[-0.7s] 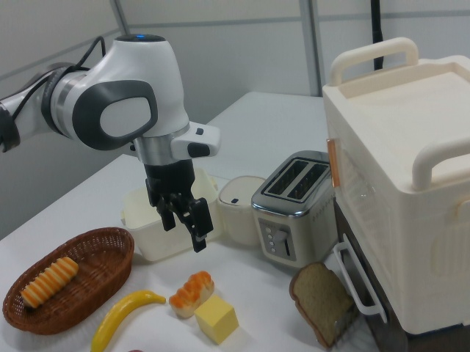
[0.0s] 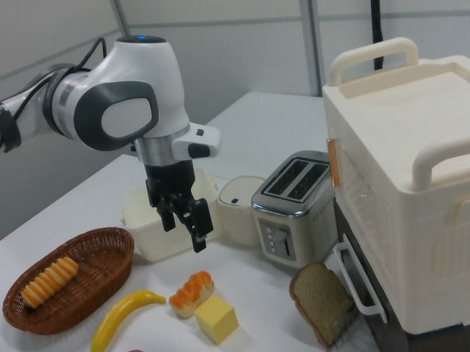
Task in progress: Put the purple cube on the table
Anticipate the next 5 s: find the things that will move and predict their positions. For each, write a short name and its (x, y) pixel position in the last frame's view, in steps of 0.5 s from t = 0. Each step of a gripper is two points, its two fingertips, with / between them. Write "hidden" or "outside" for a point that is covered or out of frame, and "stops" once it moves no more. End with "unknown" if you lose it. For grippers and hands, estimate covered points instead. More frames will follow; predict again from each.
gripper: (200, 249)/(172, 230) (204, 262)/(176, 243) (248, 312)/(216, 292) outside/(263, 350) outside outside outside outside (242, 343)/(223, 331) (246, 340)/(218, 322) (246, 308)/(219, 291)

